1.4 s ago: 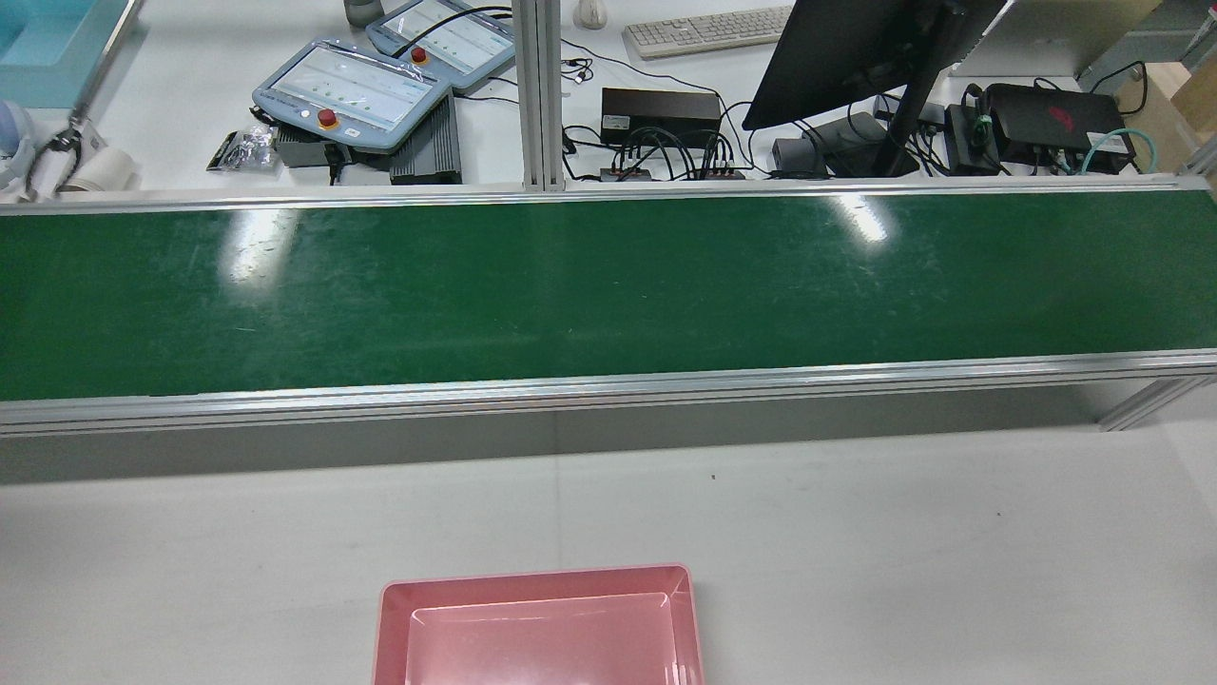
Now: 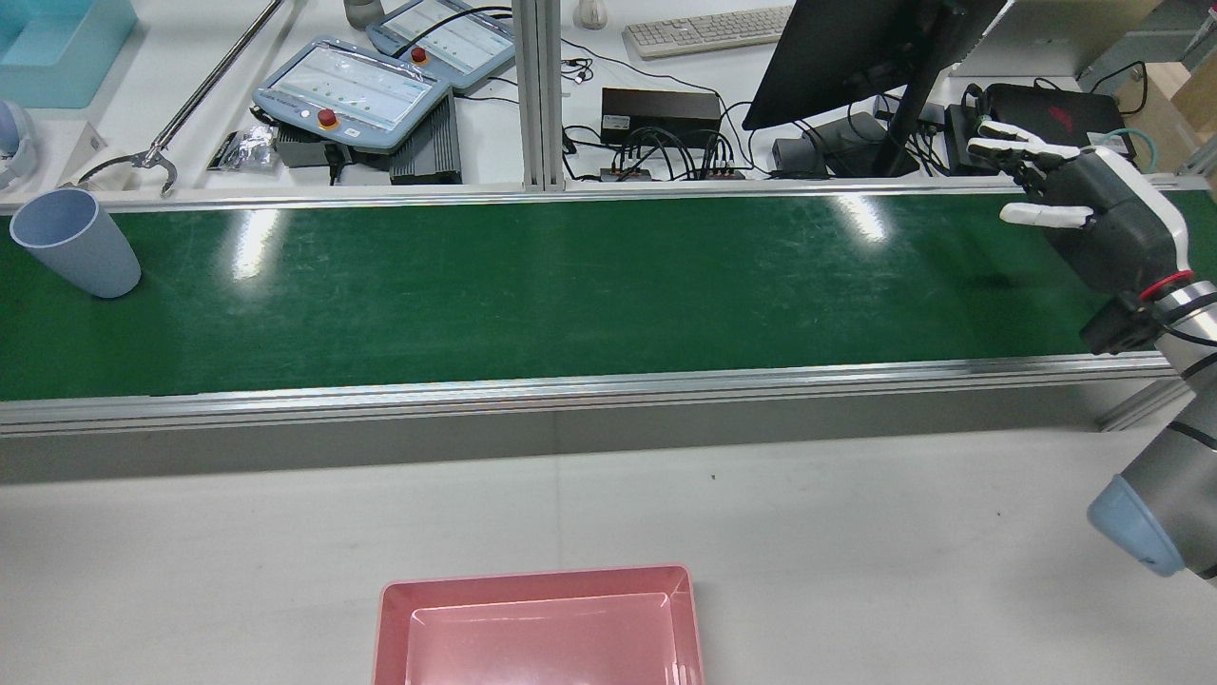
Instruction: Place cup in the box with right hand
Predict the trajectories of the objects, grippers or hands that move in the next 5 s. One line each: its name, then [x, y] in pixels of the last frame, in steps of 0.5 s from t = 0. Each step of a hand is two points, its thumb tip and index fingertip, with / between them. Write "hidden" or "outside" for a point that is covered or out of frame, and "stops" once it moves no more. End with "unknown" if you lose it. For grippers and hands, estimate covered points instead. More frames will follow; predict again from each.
blue plastic cup: [78, 242] [180, 238] [280, 236] [380, 232] [475, 229] [569, 226] [662, 224] [751, 222] [840, 221] [900, 214] [913, 209]
right robot hand: [1002, 213]/[970, 145] [958, 216]/[926, 143] [919, 220]/[894, 153] [904, 231]/[876, 162] [898, 235]/[871, 167] [884, 238]/[863, 172] [874, 241]/[859, 176] [874, 245]/[862, 177] [873, 249]/[865, 179] [883, 258]/[870, 182] [883, 267]/[862, 182]

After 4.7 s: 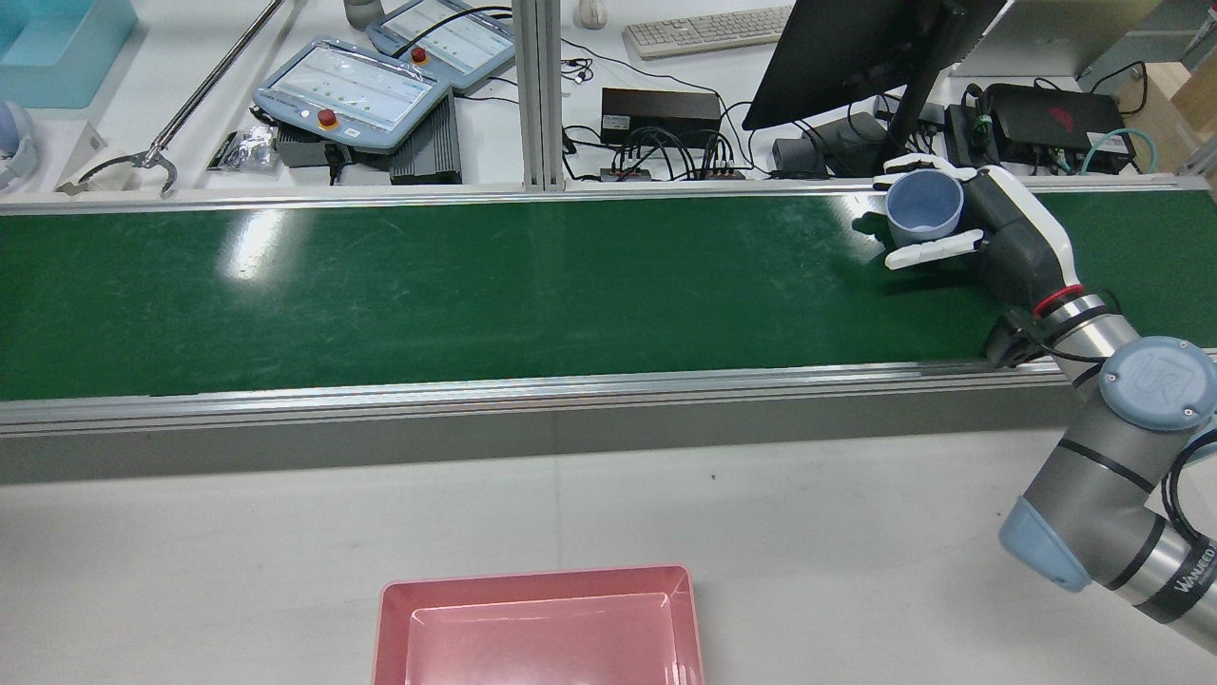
blue plastic cup: [918, 211] [910, 208] [901, 205] [777, 357] [652, 540] [596, 621] [585, 642] [614, 639] [646, 639] stops
right robot hand: [888, 263]/[873, 183] [881, 270]/[856, 181] [873, 277]/[839, 179] [754, 457]/[703, 323] [641, 632]/[581, 504] [611, 678]/[534, 585] [608, 683]/[513, 579] [647, 642]/[561, 512] [820, 438]/[758, 335] [951, 251]/[907, 175] outside

